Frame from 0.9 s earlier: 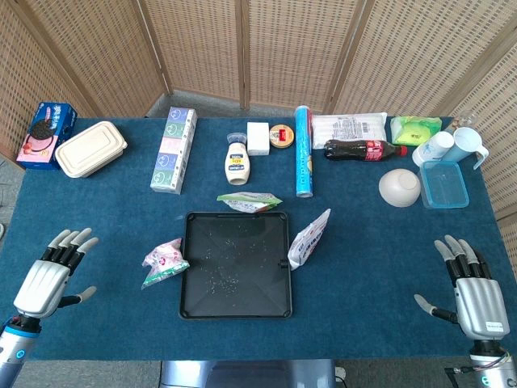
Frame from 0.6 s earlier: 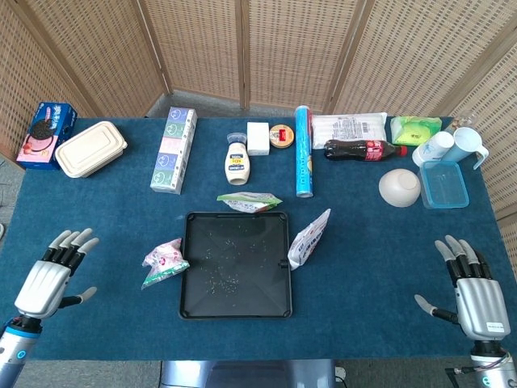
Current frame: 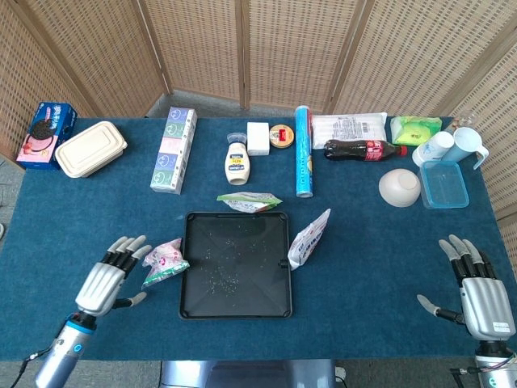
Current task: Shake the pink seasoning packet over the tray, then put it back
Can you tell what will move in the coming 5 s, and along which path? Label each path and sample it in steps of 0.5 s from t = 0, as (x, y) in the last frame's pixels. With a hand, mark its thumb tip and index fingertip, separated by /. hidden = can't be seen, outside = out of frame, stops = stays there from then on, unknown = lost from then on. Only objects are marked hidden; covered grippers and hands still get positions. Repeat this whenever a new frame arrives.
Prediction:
pink seasoning packet: (165, 263) (166, 260) (164, 258) (162, 259) (163, 270) (166, 268) (165, 250) (166, 242) (170, 238) (172, 232) (177, 226)
left robot hand: (146, 293)/(151, 247) (171, 280)/(175, 233) (169, 273)/(169, 242) (166, 272)/(167, 244) (161, 285)/(174, 256) (164, 282)/(183, 259) (179, 220)/(192, 254) (172, 221)/(194, 247) (171, 221)/(194, 241) (177, 220)/(195, 236) (184, 218)/(198, 234)

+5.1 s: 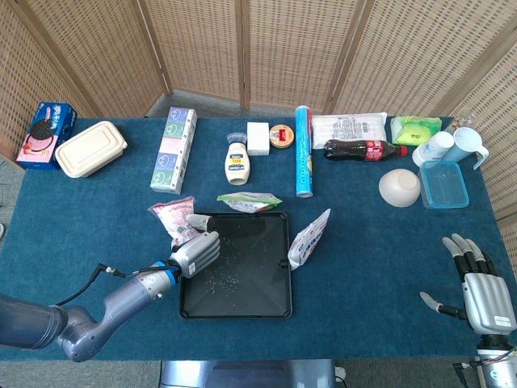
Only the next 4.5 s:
pink seasoning packet: (179, 225) (170, 226) (164, 236) (152, 245) (146, 251) (156, 247) (164, 244) stops
left robot hand: (186, 217)/(199, 234) (176, 217)/(191, 230) (166, 213)/(189, 238) (154, 252)/(162, 232) (147, 264)/(152, 234) (159, 261)/(163, 231) (167, 259)/(178, 218) (155, 258)/(170, 209) (127, 261)/(140, 213) (96, 269)/(104, 217)
right robot hand: (420, 293)/(443, 238) (420, 293)/(443, 238) (417, 294)/(439, 240) (413, 296)/(434, 241) (411, 297)/(430, 243) stops

